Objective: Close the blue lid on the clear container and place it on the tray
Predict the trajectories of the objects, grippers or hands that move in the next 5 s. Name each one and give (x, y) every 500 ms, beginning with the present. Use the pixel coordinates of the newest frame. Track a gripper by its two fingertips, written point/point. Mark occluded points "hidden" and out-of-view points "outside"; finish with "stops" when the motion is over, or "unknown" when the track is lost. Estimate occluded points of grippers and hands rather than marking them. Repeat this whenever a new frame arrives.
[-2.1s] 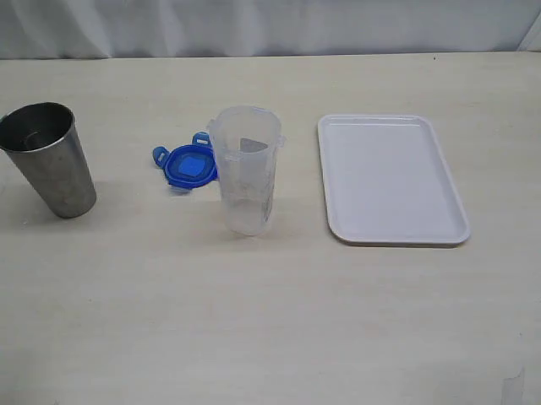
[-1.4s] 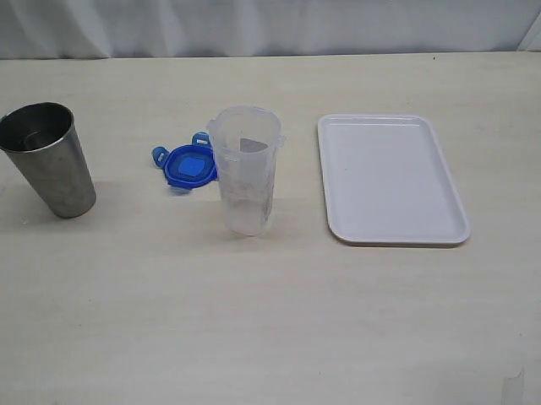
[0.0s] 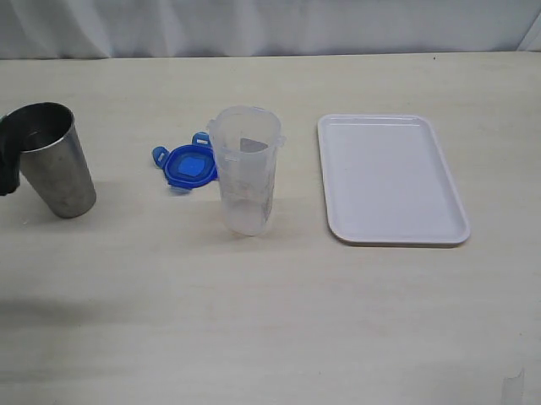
robot's left gripper: outside/(22, 121) outside/(57, 157) outside/(69, 173) outside/(74, 171) (10, 156)/(83, 166) (18, 155)/(89, 165) (21, 145)/(91, 156) (22, 132)/(92, 143) (22, 131)/(92, 142) (23, 131)/(93, 142) (28, 131)/(97, 144)

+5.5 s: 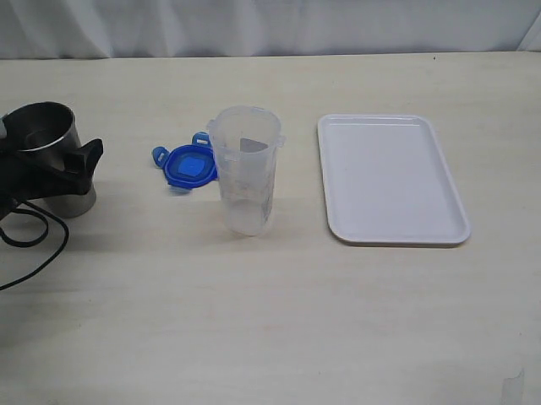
stainless steel cup: (51, 159) (57, 158) (63, 155) (74, 135) (106, 86) (147, 50) (176, 52) (193, 50) (201, 51) (210, 59) (220, 58)
robot's left gripper: (27, 131)/(97, 144) (39, 132)/(92, 143) (54, 134)/(105, 147) (57, 110)/(108, 127) (108, 57)/(154, 79) (145, 15)/(192, 42) (176, 18)/(221, 48) (196, 16)/(237, 54) (198, 18)/(242, 50) (207, 16)/(249, 47) (222, 30)/(259, 70)

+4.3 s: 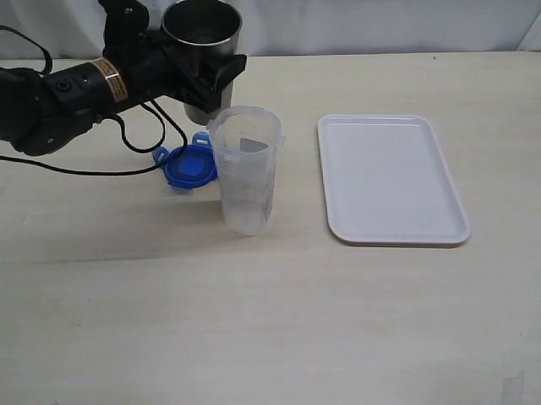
stainless steel cup: (204, 59) (220, 59) (221, 55) (221, 52) (220, 48) (219, 45) (223, 45) (223, 45) (216, 41) stops
robot's left gripper: (204, 28)/(246, 58) (222, 30)/(259, 70) (224, 25)/(260, 68) (226, 20)/(261, 69) (226, 21)/(261, 67) (223, 9)/(260, 55) (228, 8)/(263, 59) (234, 15)/(263, 73) (221, 11)/(250, 69) (223, 13)/(249, 74) (225, 11)/(248, 76)

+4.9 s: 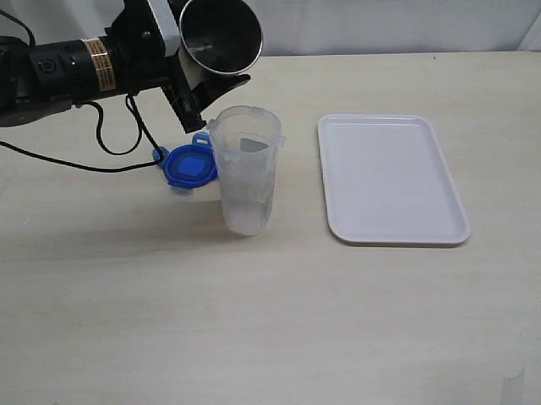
stainless steel cup: (218, 42) (220, 44) (221, 46) (221, 48) (221, 50) (221, 51) (221, 52) (217, 47) (180, 38) (143, 36) (139, 44)
robot's left gripper: (224, 12)/(249, 75) (226, 10)/(247, 77) (229, 9)/(244, 78) (229, 10)/(242, 79) (228, 12)/(238, 81) (228, 12)/(237, 80) (229, 11)/(236, 80) (228, 11)/(238, 80) (173, 8)/(218, 40) (109, 3)/(155, 9) (128, 21)/(170, 28)

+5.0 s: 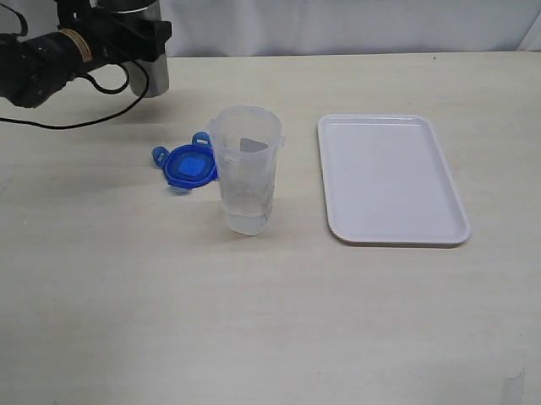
stainless steel cup: (139, 44) (151, 58) (163, 51) stops
robot's left gripper: (128, 21)/(170, 28) (141, 34)/(181, 43) (155, 26)/(194, 33) (153, 27)/(192, 36) (154, 29)/(193, 38) (156, 31)/(196, 40) (160, 37)/(208, 50) (157, 46)/(206, 56) (153, 51)/(203, 60) (145, 46)/(197, 55) (140, 46)/(195, 56)

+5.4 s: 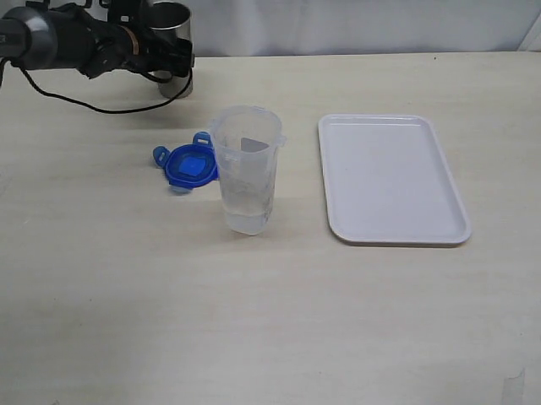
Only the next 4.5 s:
robot's left gripper: (134, 46)/(190, 57) (119, 16)/(178, 28) (134, 7)/(194, 19) outside outside outside outside/(21, 20) outside/(20, 58) (20, 123)/(42, 127) (0, 106)/(0, 106)

